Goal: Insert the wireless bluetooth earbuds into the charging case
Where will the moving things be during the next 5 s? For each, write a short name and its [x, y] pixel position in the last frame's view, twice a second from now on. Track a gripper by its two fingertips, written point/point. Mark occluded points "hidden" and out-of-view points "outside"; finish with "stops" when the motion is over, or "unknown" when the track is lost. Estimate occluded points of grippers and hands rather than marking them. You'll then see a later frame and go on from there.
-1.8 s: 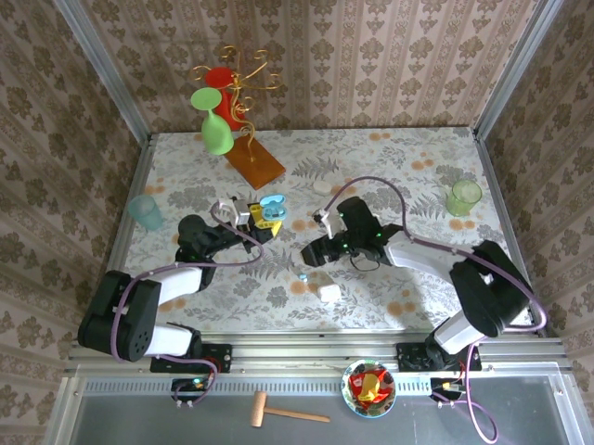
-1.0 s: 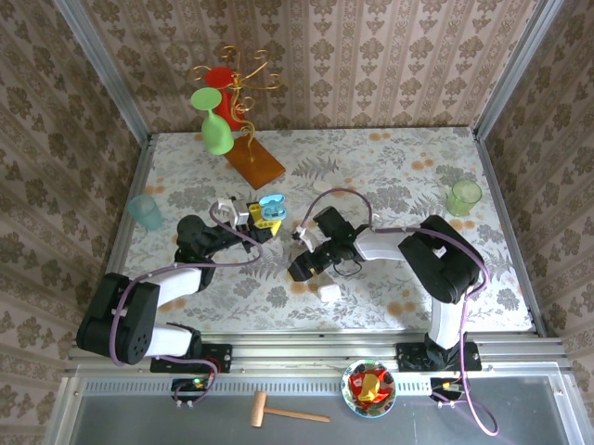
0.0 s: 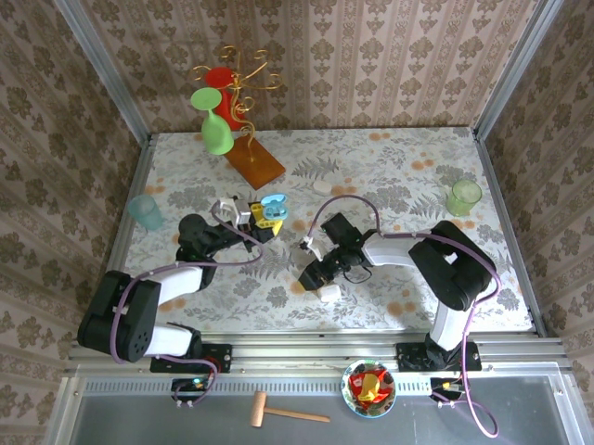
robot's right gripper: [300, 285]/[307, 279] [302, 285]/[306, 282] [302, 282]/[304, 281] [309, 260]/[311, 259] [290, 214]/[293, 212] [272, 209]/[274, 207] [271, 209]/[273, 207] [271, 209]/[274, 206] [269, 214]/[281, 205] [276, 206]/[297, 194] [276, 193]/[302, 187]

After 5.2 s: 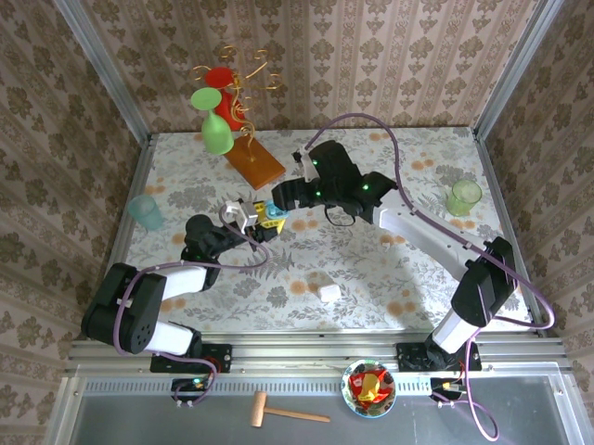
blue charging case: [276, 209] [276, 205] [274, 203] [286, 203] [316, 207] [323, 207] stops
robot's left gripper: [278, 208]/[283, 218] [275, 202]/[281, 212] [274, 199]/[281, 209] [268, 196]/[285, 220] [276, 213]/[294, 241] [274, 214]/[293, 242] [262, 209]/[284, 232] [255, 206]/[280, 226] [255, 207]/[280, 227] [256, 207]/[280, 227] [276, 224]/[295, 237]
robot's right gripper: [276, 196]/[301, 189] [287, 196]/[301, 204] [274, 201]/[276, 206] [292, 192]/[294, 195] [317, 200]/[321, 203] [322, 199]/[340, 209] [325, 241]/[356, 240] [320, 296]/[351, 289] [323, 298]/[345, 293] [323, 297]/[341, 292] [314, 274]/[331, 266]

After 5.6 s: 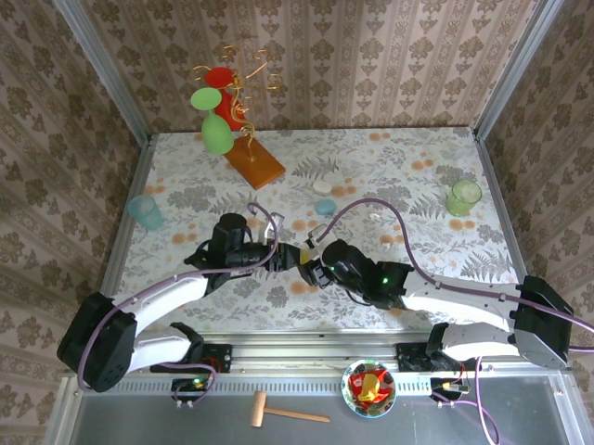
white charging case: hidden hidden [305, 262] [308, 260] [307, 257] [309, 238] [307, 231] [306, 230] [307, 229] [308, 233] [309, 234]
robot's left gripper: [299, 252]/[307, 255] [305, 255]/[307, 256] [300, 251]/[302, 254] [303, 258]/[303, 263] [306, 251]/[305, 269] [310, 230]/[310, 252] [312, 229]/[312, 245] [312, 232]/[312, 242] [314, 235]/[313, 241] stops
robot's right gripper: [303, 262]/[318, 251] [303, 263]/[319, 251] [301, 271]/[323, 247] [316, 263]/[323, 247] [310, 258]/[311, 254] [315, 235]/[316, 230] [312, 232]/[313, 227] [312, 232]/[312, 227] [312, 231]/[316, 218] [313, 224]/[324, 203] [313, 234]/[324, 209]

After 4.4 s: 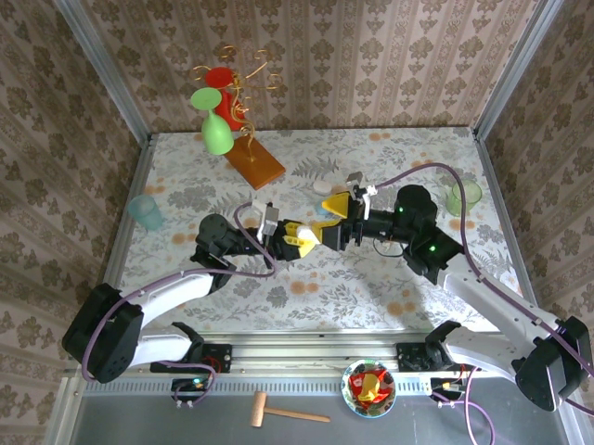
white charging case: [308, 233] [309, 233] [310, 231] [311, 230] [311, 226] [309, 224] [309, 227] [309, 228] [307, 227] [300, 224] [297, 223]
white earbud: [386, 246] [386, 246] [386, 246] [386, 246] [386, 246] [386, 246] [386, 246] [386, 246] [379, 250] [356, 258] [356, 261]
robot's left gripper: [314, 236]/[313, 242] [314, 237]/[314, 243] [314, 235]/[314, 241] [313, 236]/[313, 242] [312, 231]/[313, 237] [310, 229]/[312, 235] [309, 232]/[311, 238] [309, 233]/[311, 239] [309, 233]/[311, 239] [300, 229]/[301, 235] [297, 229]/[299, 235]
robot's right gripper: [313, 225]/[323, 205] [314, 230]/[325, 204] [314, 225]/[329, 204] [316, 210]/[333, 193] [357, 178]/[385, 174] [376, 210]/[400, 213] [383, 237]/[399, 241] [377, 239]/[387, 243] [376, 242]/[381, 244] [339, 250]/[344, 249] [347, 241]/[360, 238]

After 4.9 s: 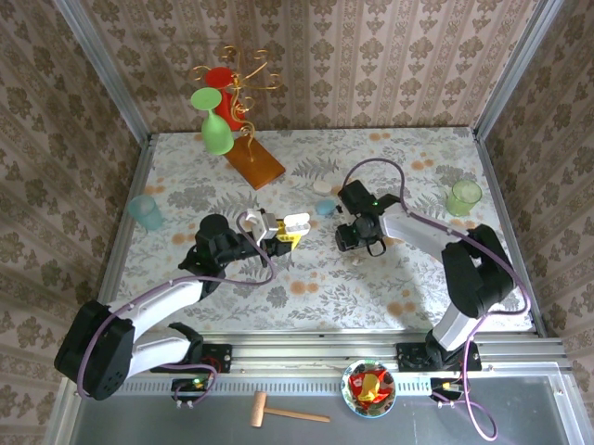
white earbud: [356, 261] [356, 261] [357, 263] [358, 264] [358, 267] [357, 275] [357, 283] [356, 286] [355, 291] [354, 299] [354, 299]
robot's right gripper: [344, 244]/[356, 240] [353, 258]/[364, 255] [349, 269]/[359, 267] [349, 275]/[359, 273] [349, 262]/[360, 261] [346, 272]/[355, 272] [350, 284]/[359, 283] [349, 272]/[361, 271] [345, 286]/[356, 285] [350, 296]/[361, 295] [348, 296]/[359, 290]

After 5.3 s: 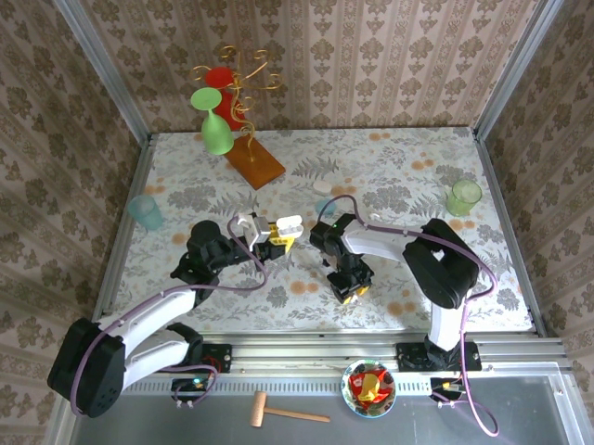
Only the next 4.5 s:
white earbud: [354, 299] [355, 298] [356, 293] [356, 288] hidden hidden hidden [297, 214] [296, 214] hidden
robot's right gripper: [348, 300]/[359, 294] [351, 303]/[361, 296] [353, 301]/[360, 296] [347, 270]/[354, 266] [327, 224]/[334, 220] [303, 211]/[310, 207] [300, 212]/[305, 208] [300, 215]/[306, 212] stops

